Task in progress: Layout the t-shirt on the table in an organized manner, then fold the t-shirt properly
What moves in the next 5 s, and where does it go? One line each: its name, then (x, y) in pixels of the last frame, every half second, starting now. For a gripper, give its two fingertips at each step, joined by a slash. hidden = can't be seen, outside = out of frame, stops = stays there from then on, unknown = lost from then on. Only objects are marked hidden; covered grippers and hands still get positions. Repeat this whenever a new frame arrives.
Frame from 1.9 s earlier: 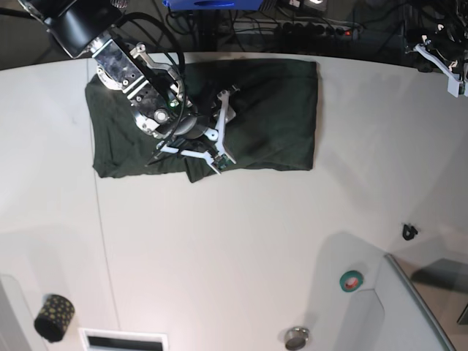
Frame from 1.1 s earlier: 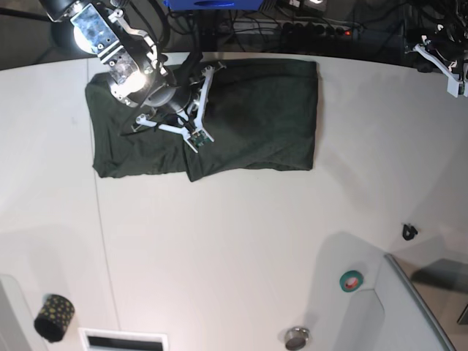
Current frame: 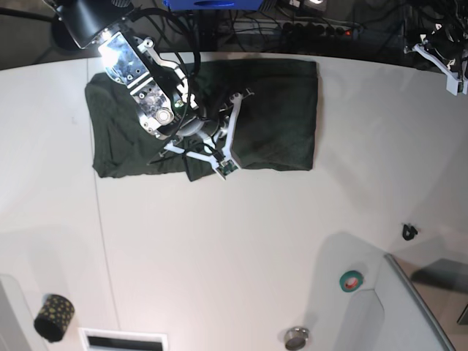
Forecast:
dark green t-shirt: (206, 118) (206, 118) (206, 118) (206, 118) (208, 118) (213, 117) (215, 117) (219, 118) (218, 117) (222, 116) (228, 117)
robot's left gripper: (417, 65)/(417, 65) (417, 66)/(417, 66) (416, 69)/(416, 69) (388, 82)/(388, 82) (373, 96)/(373, 96) (321, 112)/(321, 112) (310, 110)/(310, 110) (309, 114)/(309, 114) (296, 109)/(296, 109) (264, 113)/(264, 113) (264, 110)/(264, 110)
robot's right gripper: (233, 133)/(232, 134) (180, 106)/(179, 107) (129, 148)/(102, 154) (104, 131)/(72, 131) (144, 122)/(113, 128) (176, 121)/(146, 129) (178, 122)/(155, 127) (171, 121)/(168, 121) (182, 132)/(178, 133) (216, 126)/(211, 126) (238, 132)/(234, 132)

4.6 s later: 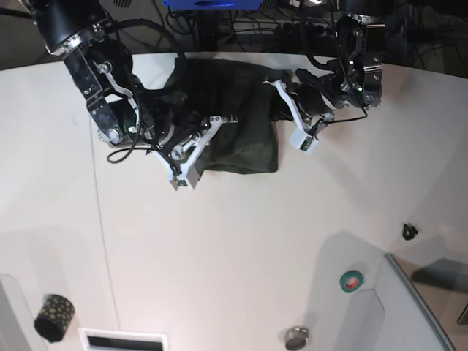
dark green t-shirt: (223, 116) (228, 118) (233, 119) stops
robot's left gripper: (264, 113)/(264, 113) (265, 110)/(264, 110) (265, 113)/(265, 113) (269, 110)/(269, 110) (277, 113)/(277, 113) (289, 112)/(289, 112) (282, 108)/(282, 108) (281, 107)/(281, 107) (313, 104)/(313, 104) (306, 106)/(306, 105) (272, 96)/(272, 96)
robot's right gripper: (219, 131)/(215, 131) (237, 132)/(233, 132) (244, 133)/(239, 133) (268, 143)/(238, 147) (304, 131)/(275, 140) (193, 157)/(191, 158) (187, 121)/(186, 121) (244, 107)/(244, 107) (258, 124)/(257, 124) (177, 141)/(176, 141) (196, 147)/(195, 147)

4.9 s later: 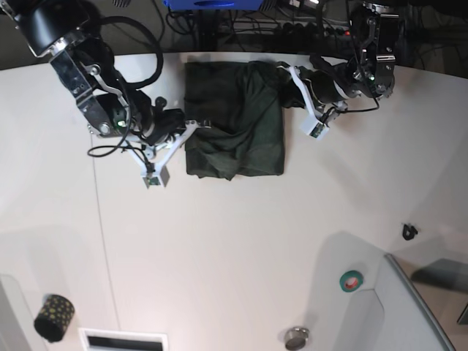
robot's left gripper: (278, 99)/(278, 99) (271, 96)/(271, 96) (297, 95)/(297, 95) (392, 92)/(392, 92) (423, 88)/(423, 87) (419, 86)/(419, 86) (419, 85)/(419, 85) (418, 85)/(418, 85) (418, 85)/(418, 85) (418, 85)/(418, 85) (411, 84)/(411, 84)
robot's right gripper: (185, 141)/(184, 141) (236, 148)/(236, 148) (287, 173)/(286, 173) (227, 137)/(226, 137) (256, 92)/(255, 92) (260, 84)/(260, 84) (282, 80)/(282, 80) (241, 113)/(241, 113) (194, 90)/(194, 91) (226, 110)/(225, 110) (282, 152)/(282, 152)

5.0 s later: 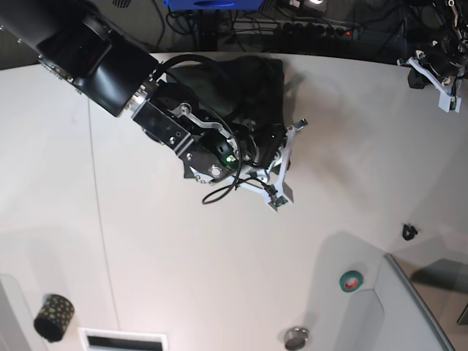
dark green t-shirt: (231, 116) (232, 117) (233, 117) (233, 117) (233, 118) (233, 118) (232, 117) (234, 119) (236, 122) (237, 124) (228, 125)
robot's left gripper: (411, 84)/(411, 84) (411, 83)/(411, 83) (374, 90)/(374, 90) (371, 98)/(339, 93) (309, 107)/(279, 101) (288, 113)/(258, 109) (270, 105)/(267, 105) (290, 128)/(287, 126) (271, 138)/(271, 133) (242, 162)/(243, 157) (226, 159)/(227, 155)
robot's right gripper: (282, 152)/(282, 152) (278, 150)/(278, 150) (294, 188)/(294, 188) (179, 154)/(179, 155) (155, 137)/(155, 138) (155, 138)/(155, 138) (154, 138)/(154, 138) (111, 145)/(111, 145) (108, 134)/(108, 134) (90, 134)/(89, 134) (93, 127)/(92, 127)

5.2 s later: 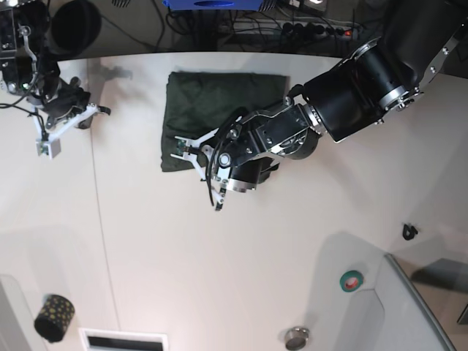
robot's left gripper: (227, 160)/(228, 155) (231, 163)/(232, 157) (227, 202)/(237, 161) (225, 212)/(233, 169) (235, 204)/(240, 161) (242, 133)/(242, 133) (258, 98)/(258, 98) (273, 124)/(273, 124) (330, 38)/(330, 38) outside outside
robot's right gripper: (93, 128)/(92, 128) (92, 130)/(92, 130) (92, 131)/(92, 131) (92, 136)/(92, 136) (94, 141)/(94, 141) (177, 111)/(177, 111) (189, 100)/(188, 100) (187, 84)/(187, 84) (144, 21)/(144, 21) outside outside

